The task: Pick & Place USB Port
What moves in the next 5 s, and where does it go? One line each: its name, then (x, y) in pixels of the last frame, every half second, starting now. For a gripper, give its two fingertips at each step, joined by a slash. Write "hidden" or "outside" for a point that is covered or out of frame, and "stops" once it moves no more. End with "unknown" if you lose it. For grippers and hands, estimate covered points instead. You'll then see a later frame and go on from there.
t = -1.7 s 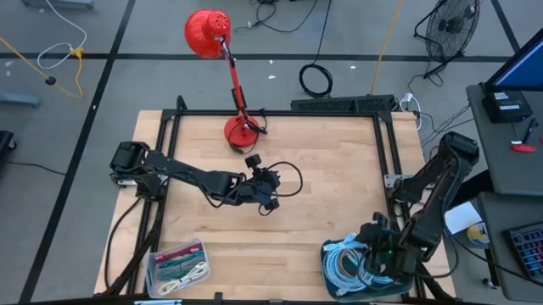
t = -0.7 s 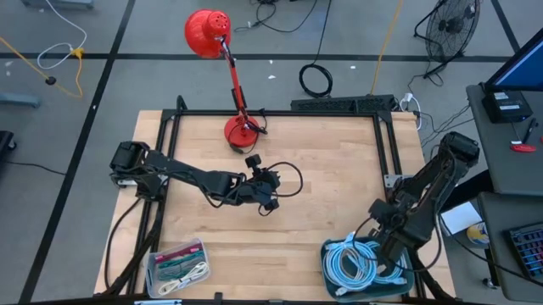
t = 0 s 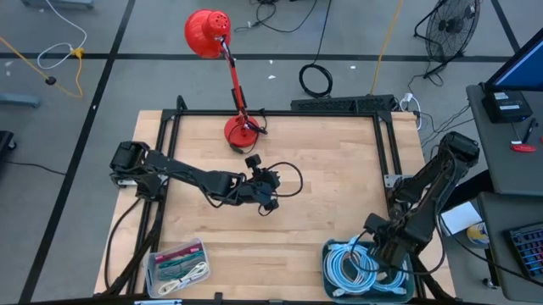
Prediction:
robot's left gripper: (278, 172)/(279, 176) (278, 172)/(279, 176) (278, 172)/(279, 176) (276, 172)/(278, 176) (275, 172)/(277, 176) (275, 172)/(276, 176) (274, 170)/(275, 173) (245, 149)/(247, 153) (223, 167)/(224, 171) (219, 191)/(220, 191) (206, 221)/(206, 221)
robot's right gripper: (379, 236)/(379, 236) (381, 246)/(381, 246) (383, 217)/(383, 217) (334, 243)/(334, 243) (314, 246)/(314, 246) (318, 252)/(318, 252) (310, 256)/(310, 256) (306, 226)/(306, 226) (291, 216)/(291, 216) (294, 221)/(294, 221) (294, 221)/(294, 221)

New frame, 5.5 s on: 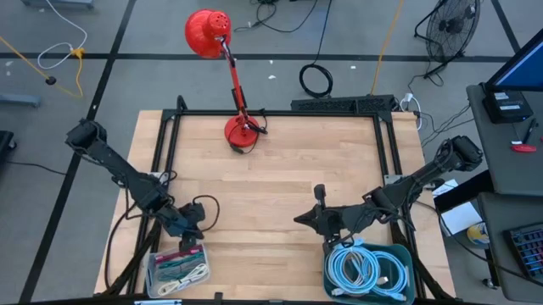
robot's left gripper: (204, 239)/(204, 239) (202, 246)/(202, 246) (205, 246)/(205, 246) (210, 209)/(210, 209) (204, 187)/(204, 187) (212, 190)/(212, 190) (216, 180)/(216, 180) (217, 170)/(217, 170) (216, 165)/(216, 166) (219, 172)/(219, 172) (220, 167)/(220, 169)

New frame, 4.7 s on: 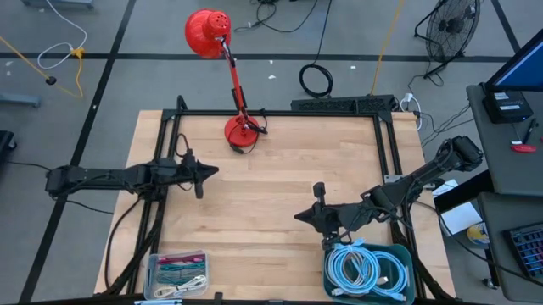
robot's right gripper: (294, 217)/(294, 217) (296, 219)/(296, 219) (298, 220)/(298, 220) (298, 220)/(298, 220) (296, 211)/(296, 211) (300, 179)/(300, 179) (317, 163)/(317, 163) (329, 163)/(329, 163) (333, 168)/(333, 168) (335, 181)/(335, 181) (337, 179)/(337, 179)

